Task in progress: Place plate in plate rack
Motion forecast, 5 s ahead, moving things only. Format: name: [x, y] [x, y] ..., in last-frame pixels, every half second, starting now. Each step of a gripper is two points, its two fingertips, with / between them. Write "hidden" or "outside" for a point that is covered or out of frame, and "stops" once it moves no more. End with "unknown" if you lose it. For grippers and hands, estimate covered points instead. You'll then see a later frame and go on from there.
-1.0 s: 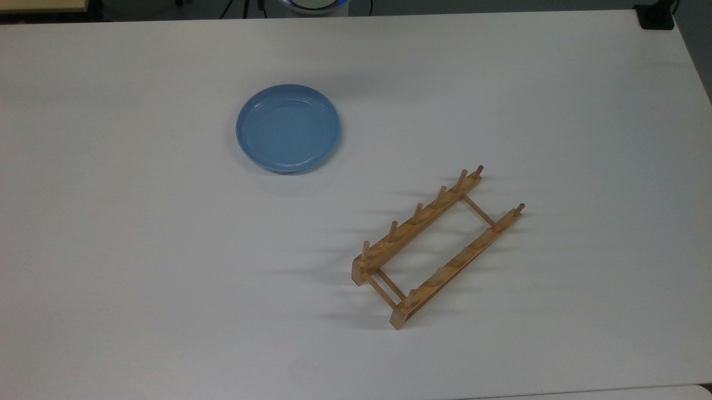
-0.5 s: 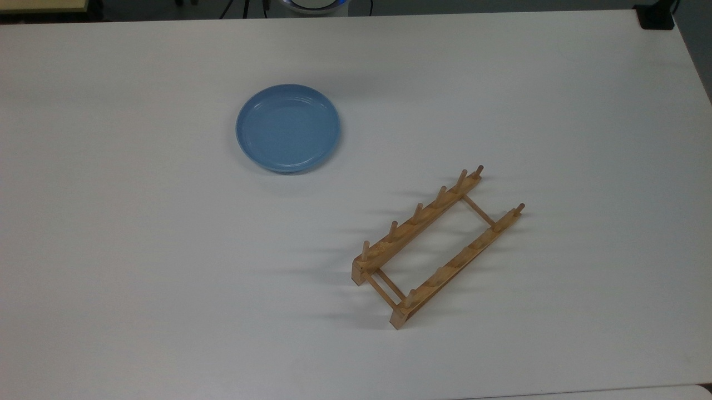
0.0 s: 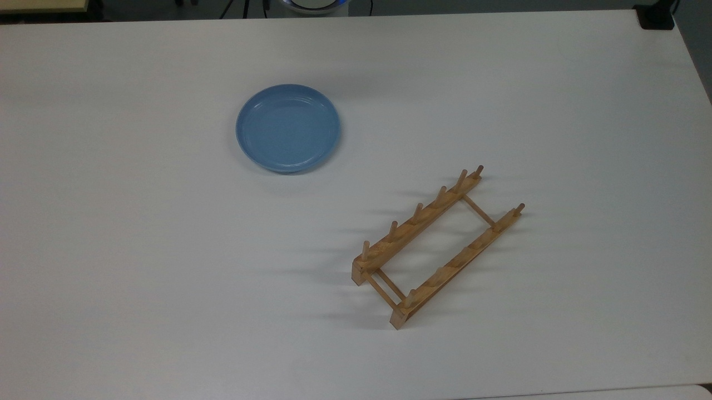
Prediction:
blue plate: [288, 129] [288, 129] [288, 129] [288, 129] [288, 129] [288, 131] [288, 135] [283, 146] [273, 151] [301, 149] [339, 174]
gripper: [201, 2]/[266, 8] [196, 18]/[258, 9] [194, 45]/[246, 32] [207, 95]/[256, 90] [216, 121]/[258, 123] [221, 130]/[253, 133] [236, 134]/[241, 135] [230, 139]/[232, 139] [212, 134]/[215, 135] [227, 121]/[231, 122] [263, 130]/[268, 130]

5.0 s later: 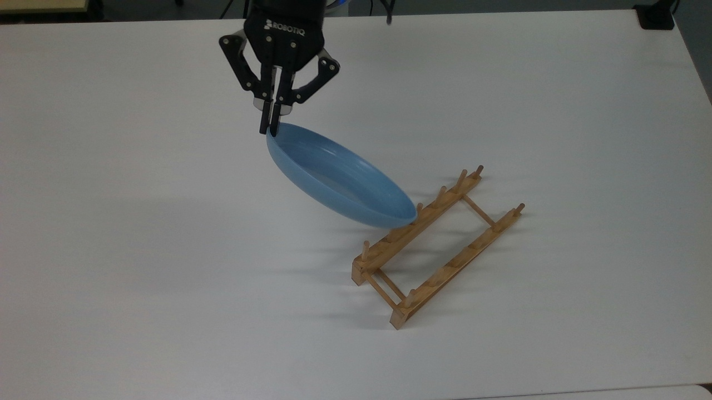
blue plate: [342, 176] [360, 203] [386, 224] [390, 241] [404, 244] [399, 254] stops
gripper: [264, 130]/[268, 131] [288, 142]/[292, 143] [330, 177]/[334, 179] [326, 188]/[330, 189] [341, 191]/[345, 193] [340, 203]/[344, 205] [347, 205]/[359, 212] [327, 182]/[385, 214] [326, 145]/[388, 177] [308, 77]/[362, 108] outside/[317, 16]

